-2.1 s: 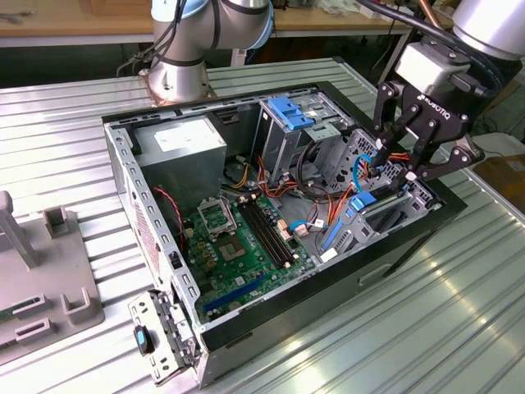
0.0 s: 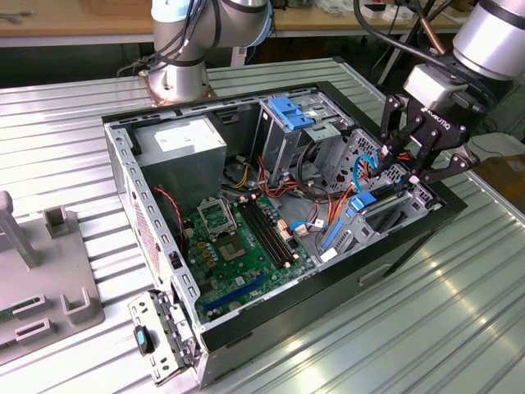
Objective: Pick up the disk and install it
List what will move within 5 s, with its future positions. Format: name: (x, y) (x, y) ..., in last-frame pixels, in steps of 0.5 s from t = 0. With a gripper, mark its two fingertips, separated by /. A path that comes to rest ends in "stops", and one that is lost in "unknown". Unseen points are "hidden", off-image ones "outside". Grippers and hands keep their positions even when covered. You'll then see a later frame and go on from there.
gripper: (386, 169)/(403, 186) (389, 173)/(398, 182) (394, 178)/(394, 178) (393, 179)/(393, 179) (388, 185)/(388, 186) (388, 189)/(389, 189) (385, 191)/(386, 191) (382, 195)/(383, 195) (387, 189)/(387, 189) (395, 178)/(395, 178) (397, 175)/(397, 175)

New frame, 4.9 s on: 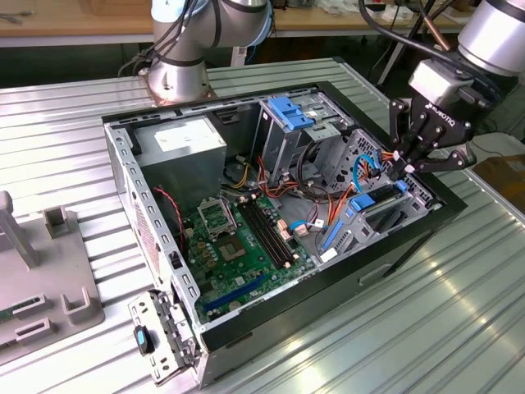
gripper: (397, 175)/(397, 175) (393, 171)/(393, 172) (388, 167)/(388, 167) (385, 164)/(390, 169) (380, 158)/(395, 174) stops

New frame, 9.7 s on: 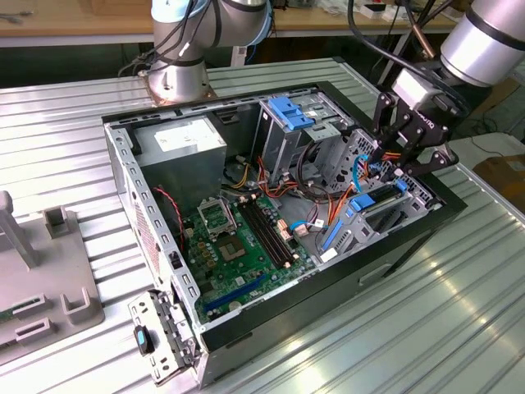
gripper: (375, 162)/(388, 178) (373, 159)/(386, 175) (378, 166)/(380, 169) (378, 166)/(380, 169) (379, 167)/(382, 170) (381, 171)/(384, 174) (385, 176)/(388, 179) (387, 178)/(390, 181) stops

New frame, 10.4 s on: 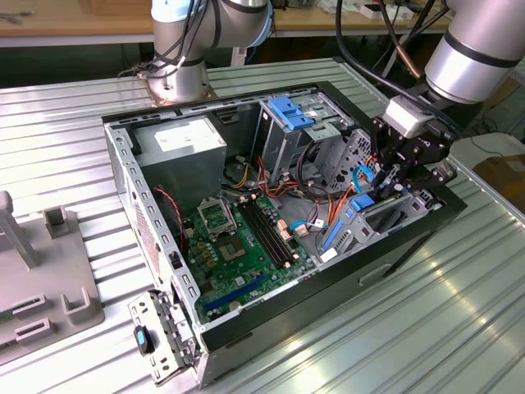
gripper: (381, 185)/(388, 192) (384, 178)/(394, 187) (397, 160)/(408, 169) (404, 150)/(415, 159) (405, 149)/(417, 159) (415, 146)/(427, 154) (423, 143)/(435, 151) stops

